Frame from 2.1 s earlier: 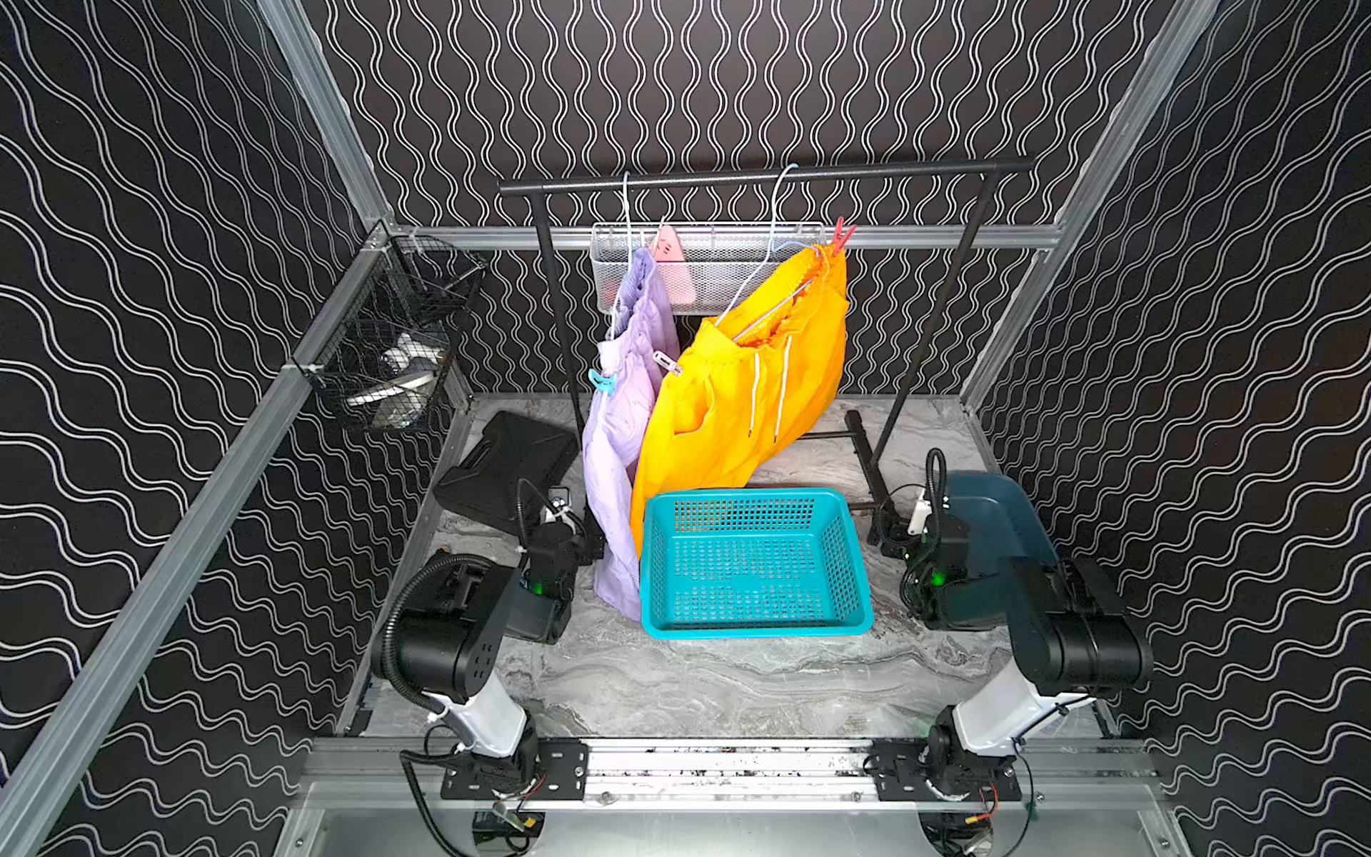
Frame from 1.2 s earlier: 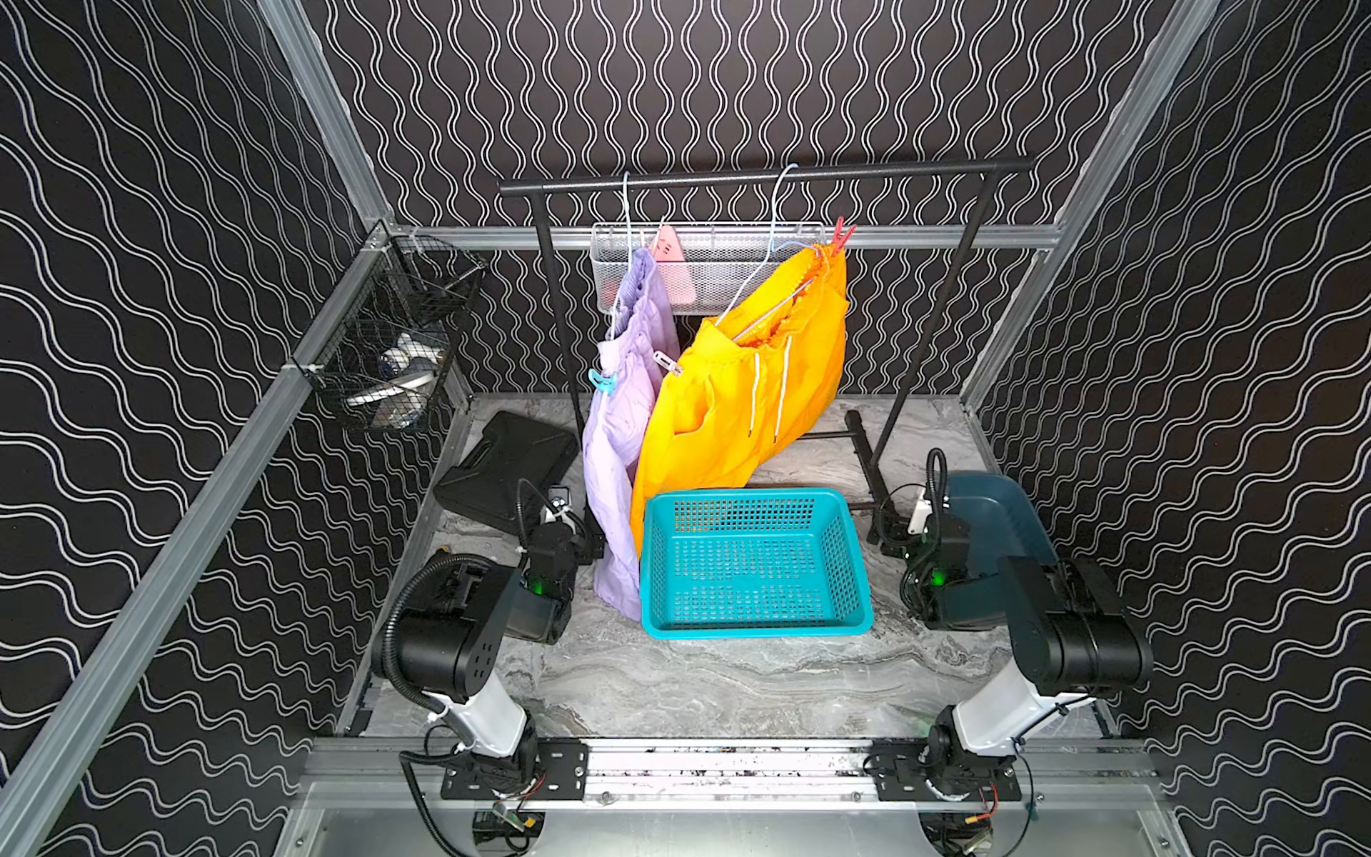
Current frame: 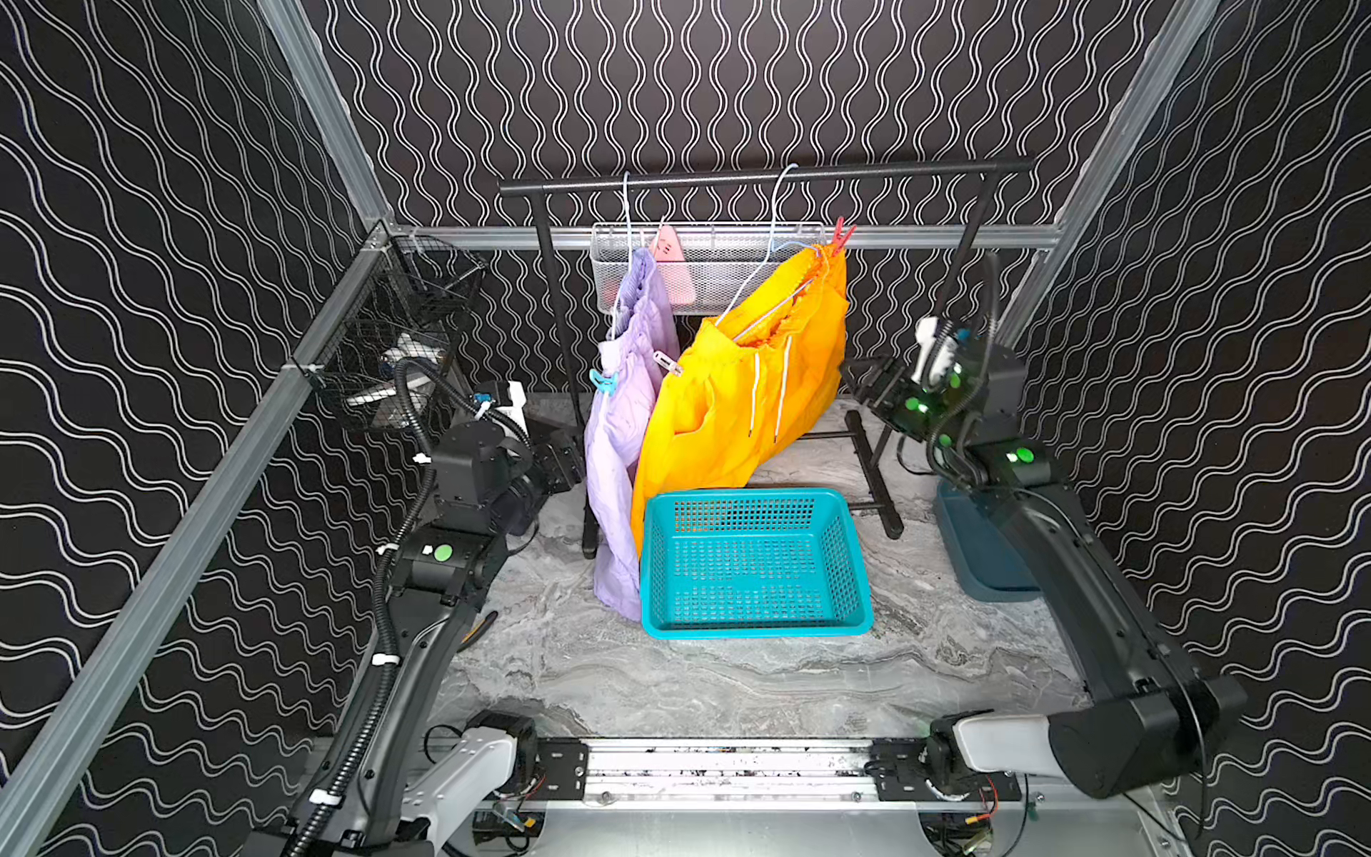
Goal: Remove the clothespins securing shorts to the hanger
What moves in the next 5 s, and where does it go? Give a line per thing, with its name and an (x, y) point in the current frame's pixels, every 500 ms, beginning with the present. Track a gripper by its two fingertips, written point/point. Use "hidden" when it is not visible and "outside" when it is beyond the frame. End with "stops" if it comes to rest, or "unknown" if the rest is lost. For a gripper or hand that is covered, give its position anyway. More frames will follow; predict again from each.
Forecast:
orange shorts: (741, 388) (741, 388) (741, 388) (747, 379) (757, 364) (774, 353) (797, 364) (806, 374) (802, 369) (799, 379) (807, 389)
white wire hanger: (763, 279) (763, 279) (763, 279) (771, 266) (784, 246) (808, 228) (835, 215) (828, 224) (838, 233) (843, 256) (843, 273)
red clothespin: (842, 234) (842, 234) hidden hidden hidden (897, 139) (950, 127) (937, 149) (920, 167) (913, 186) (930, 181)
white clothespin: (668, 364) (668, 364) (668, 364) (676, 364) (689, 363) (703, 357) (713, 346) (718, 336) (740, 341) (753, 372) (737, 403)
black clothes rack: (754, 332) (754, 332) (754, 332) (754, 332) (754, 332) (760, 332) (787, 330) stops
lilac shorts: (625, 420) (629, 420) (628, 420) (628, 418) (629, 414) (631, 412) (639, 414) stops
thin white wire hanger: (628, 274) (629, 274) (628, 274) (627, 274) (626, 273) (623, 271) (629, 269) (662, 271) (651, 270) stops
light blue clothespin: (602, 381) (605, 382) (602, 381) (601, 381) (599, 380) (588, 378) (588, 372) (631, 372) (605, 367) stops
robot's right gripper: (842, 363)/(864, 381) (786, 306)/(808, 321) (742, 276)/(761, 292) (746, 259)/(753, 265) (761, 232)/(762, 233) (796, 210)/(797, 211) (815, 202)/(815, 203) (812, 205)/(812, 206) (816, 207)/(816, 208) (836, 250)/(836, 251) (835, 251)/(835, 252)

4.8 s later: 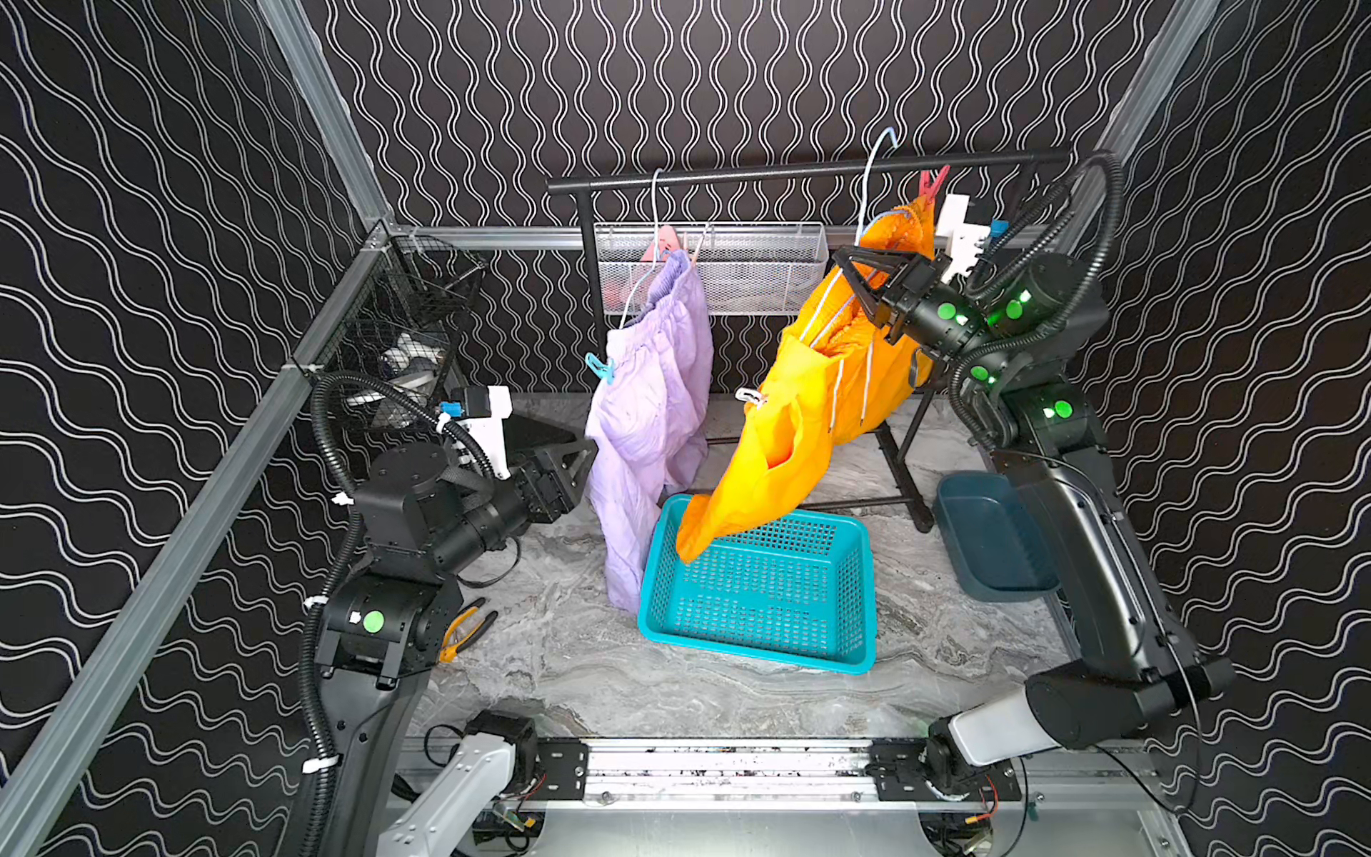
orange shorts: (808, 386) (805, 396) (777, 408) (742, 431) (722, 457) (754, 510) (763, 551) stops
white wire hanger: (850, 272) (829, 274) (816, 267) (777, 253) (795, 288) (831, 390) (797, 463) (770, 484) stops
red clothespin: (932, 184) (925, 176) (929, 179) (917, 173) (937, 253) (966, 386) (898, 435) (848, 437) (838, 432) stops
white clothespin: (750, 396) (711, 416) (683, 410) (614, 398) (617, 378) (685, 433) (692, 521) (679, 562) (675, 570) hidden hidden
robot's left gripper: (562, 448)/(596, 445) (564, 449)/(597, 446) (565, 448)/(598, 445) (562, 446)/(595, 444) (555, 452)/(589, 449) (561, 460)/(593, 457) (574, 455)/(599, 455) (604, 458)/(627, 465) (669, 498)/(696, 516) (704, 534)/(739, 558) (736, 518)/(754, 531)
robot's right gripper: (839, 251)/(839, 252) (813, 257)/(813, 258) (811, 252)/(811, 253) (770, 213)/(770, 215) (776, 254)/(775, 255) (818, 372)/(818, 373) (788, 449)/(789, 450) (761, 470)/(761, 471) (748, 473)/(748, 474) (759, 474)/(759, 475) (756, 481)/(757, 482)

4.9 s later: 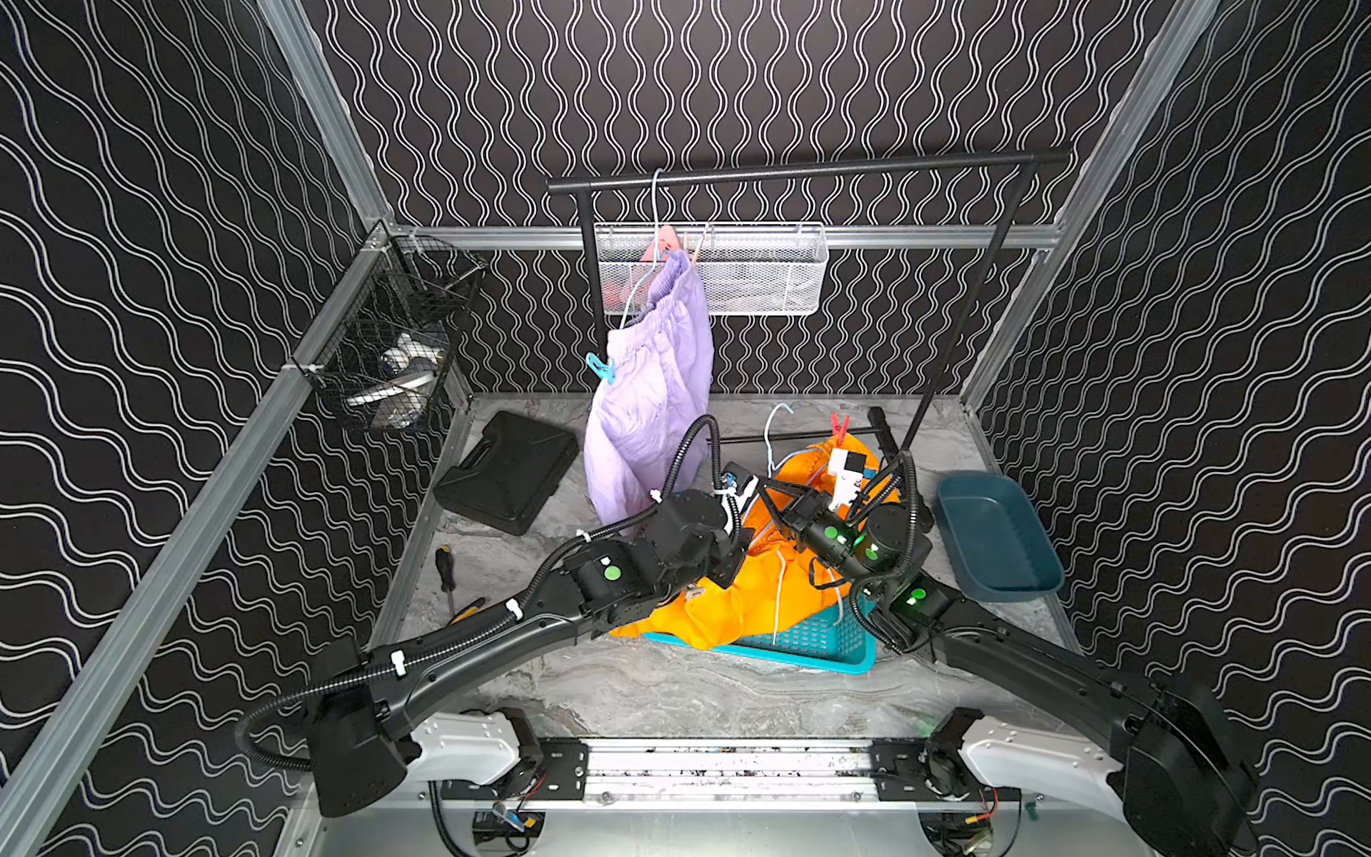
orange shorts: (754, 553) (754, 553) (756, 561) (752, 574) (750, 574) stops
white wire hanger: (765, 488) (760, 493) (766, 500) (780, 521) (791, 527) (795, 527) (797, 528) (799, 526) (801, 522) (798, 521) (786, 516)
red clothespin: (838, 426) (829, 433) (849, 453) hidden hidden hidden hidden hidden hidden hidden hidden
white clothespin: hidden (673, 576) (657, 563) (658, 566) (671, 572) (676, 577) (685, 582) (700, 587) (721, 595) (738, 599) (738, 594)
robot's left gripper: (729, 516)/(753, 532) (738, 516)/(741, 518) (741, 515)/(742, 517) (750, 537)/(751, 539) (764, 549)/(765, 551) (763, 557)/(764, 559) (774, 560)/(775, 562) (757, 528)/(771, 551) (702, 508)/(732, 537) (676, 545)/(712, 570) (684, 553)/(723, 575)
robot's right gripper: (757, 481)/(757, 482) (779, 478)/(785, 489) (851, 460)/(871, 469) (819, 495)/(834, 491) (795, 521)/(807, 509) (790, 519)/(800, 512) (794, 509)/(807, 503) (804, 494)/(807, 493) (803, 481)/(807, 480) (801, 466)/(804, 465) (796, 457)/(799, 457)

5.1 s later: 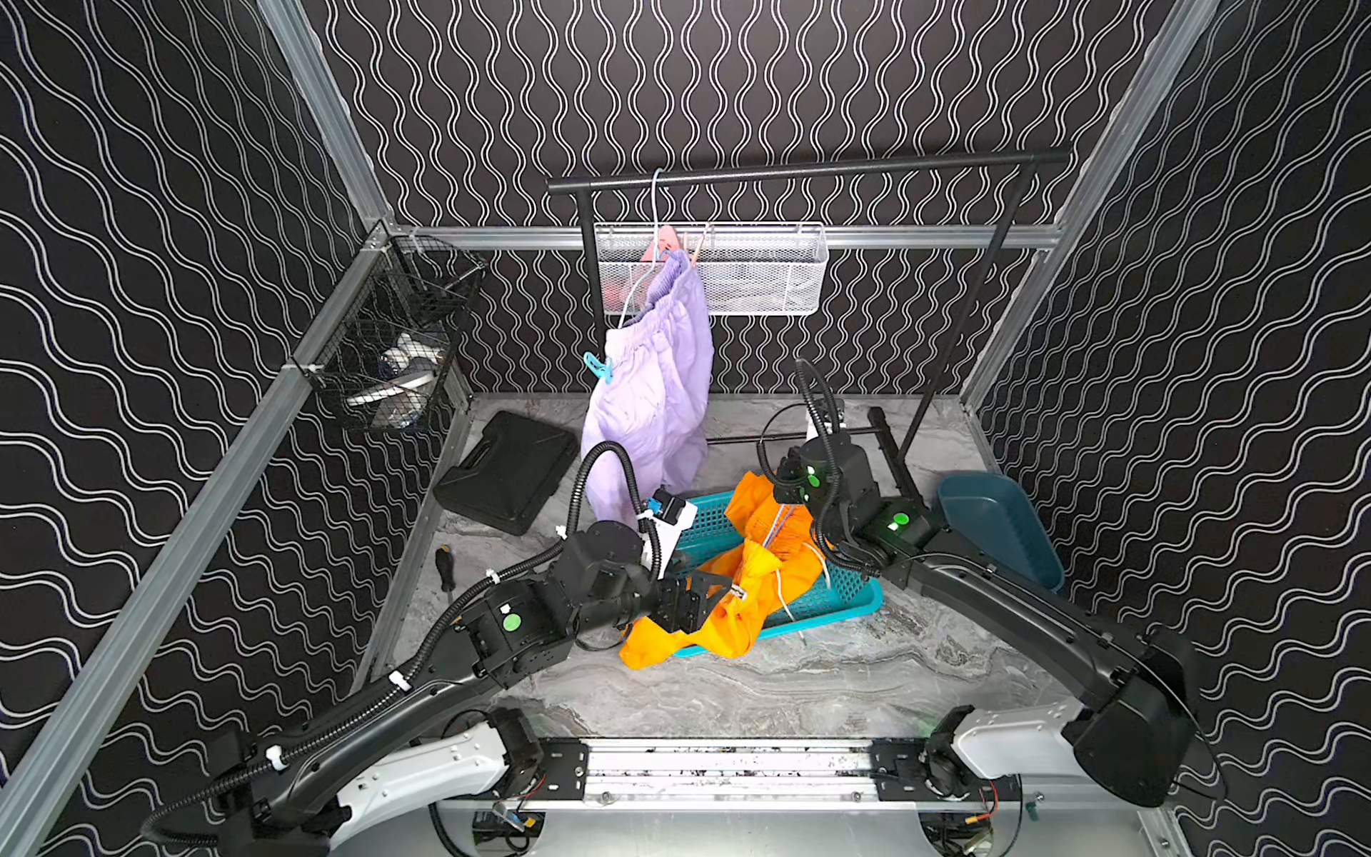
white wire hanger: (782, 514) (773, 510) (773, 510) (773, 510) (773, 510) (767, 510) (747, 513) (745, 512) (750, 510) (724, 510) (724, 510)
robot's left gripper: (691, 559)/(730, 583) (697, 565)/(740, 593) (715, 576)/(758, 609) (723, 579)/(744, 596) (733, 584)/(740, 589) (729, 577)/(736, 582) (708, 565)/(716, 571) (707, 568)/(717, 575) (711, 567)/(721, 574) (712, 562)/(723, 570) (730, 559)/(743, 569)
robot's right gripper: (790, 452)/(792, 452) (786, 448)/(788, 448) (784, 447)/(786, 447) (786, 447)/(788, 447) (784, 449)/(786, 449) (780, 453)/(781, 453) (731, 452)/(757, 452) (748, 462)/(794, 460) (747, 471)/(790, 465) (769, 517)/(799, 510) (759, 587)/(777, 563)

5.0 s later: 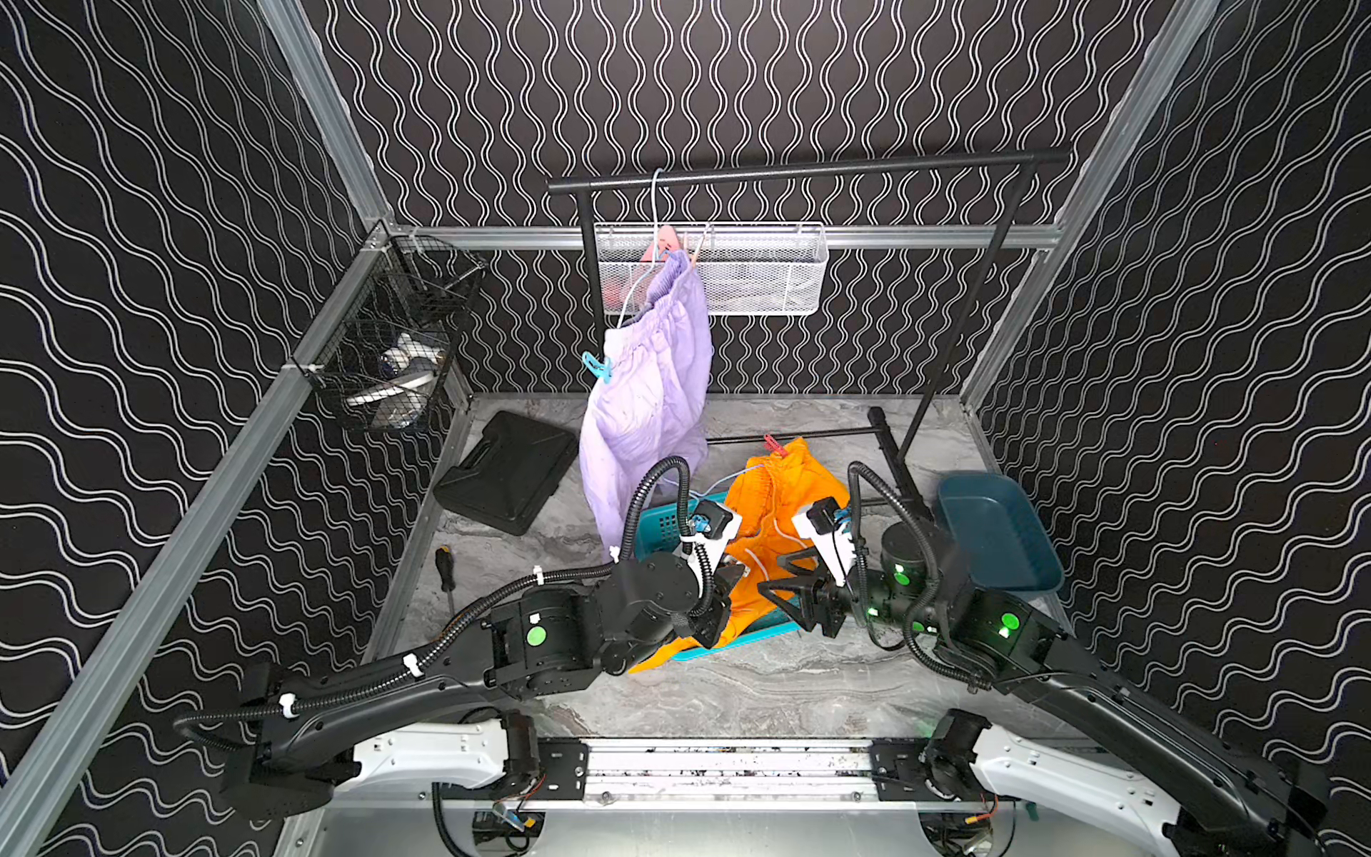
robot's left gripper: (730, 559)/(743, 569) (738, 562)/(751, 572) (724, 550)/(760, 574) (703, 545)/(749, 575) (694, 563)/(738, 591) (679, 569)/(723, 596) stops
robot's right gripper: (759, 587)/(777, 563) (729, 585)/(741, 566) (734, 577)/(738, 571) (805, 508)/(811, 506) (960, 514)/(965, 518) (987, 529)/(1000, 545) (918, 489)/(937, 505) (797, 453)/(822, 460) (768, 432)/(794, 435) (755, 449)/(779, 447) (767, 448)/(794, 444)

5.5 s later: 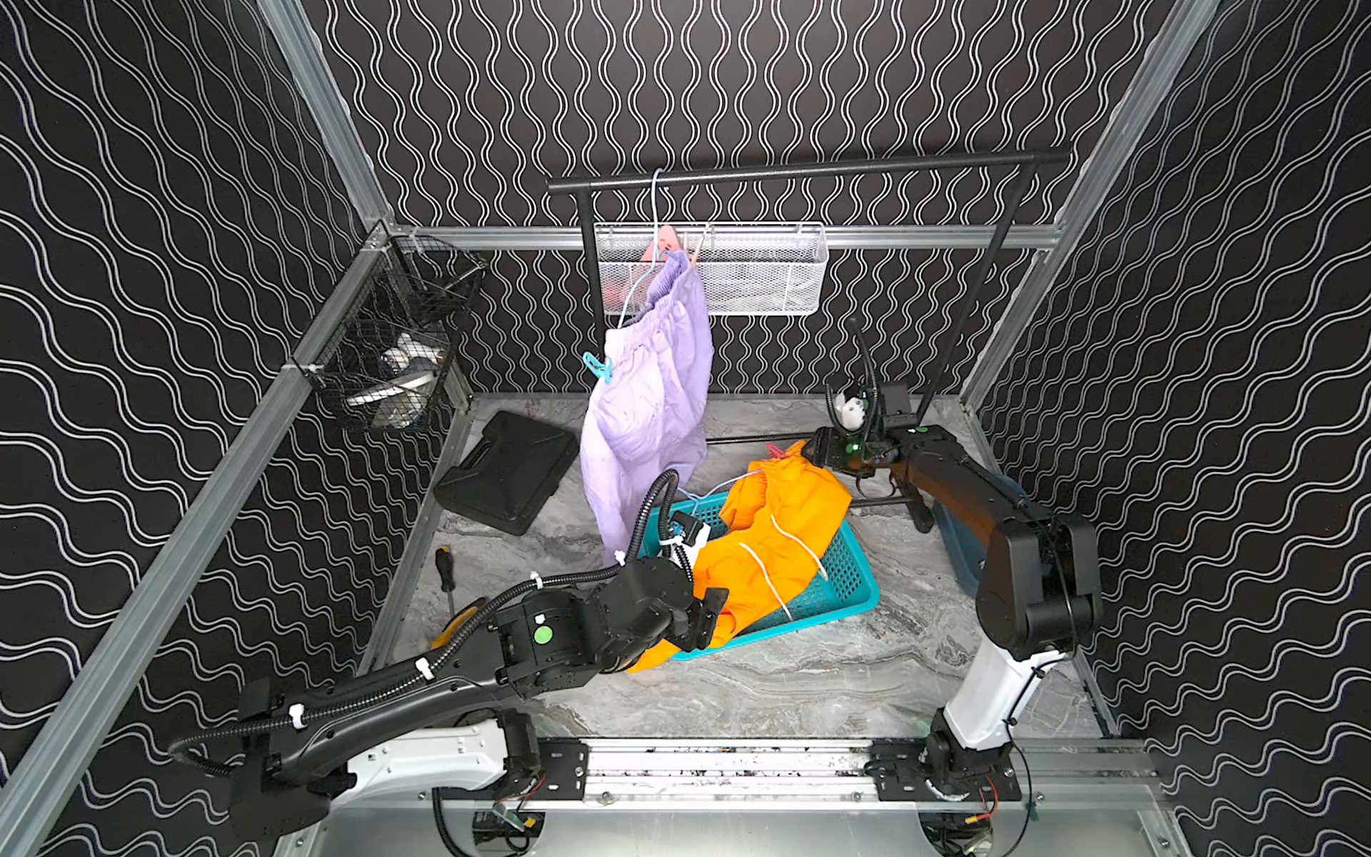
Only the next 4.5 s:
orange shorts: (752, 553) (752, 553) (752, 553) (763, 549) (768, 546) (767, 546) (767, 546) (767, 549) (768, 562) (769, 574)
white wire hanger: (718, 512) (718, 512) (718, 512) (736, 510) (739, 518) (735, 529) (735, 529) (734, 531) (729, 542) (724, 553)
red clothespin: (775, 454) (775, 454) (778, 450) (794, 441) (804, 451) (807, 463) (805, 463) (800, 464) (792, 467) (784, 471)
turquoise plastic basket: (754, 566) (754, 566) (754, 566) (754, 566) (754, 566) (754, 566) (754, 566) (754, 569) (756, 583) (758, 598)
robot's left gripper: (683, 571)/(726, 593) (685, 572)/(729, 595) (689, 570)/(732, 592) (694, 556)/(738, 577) (723, 521)/(764, 546) (745, 508)/(776, 533) (735, 489)/(769, 518) (756, 501)/(768, 515) (757, 514)/(758, 516) (748, 517)/(749, 519)
robot's right gripper: (801, 451)/(828, 458) (783, 448)/(803, 459) (791, 458)/(796, 460) (814, 449)/(815, 449) (828, 464)/(829, 464) (832, 473)/(832, 473) (830, 474)/(830, 474) (827, 474)/(828, 474) (822, 477)/(829, 472) (824, 469)/(839, 464)

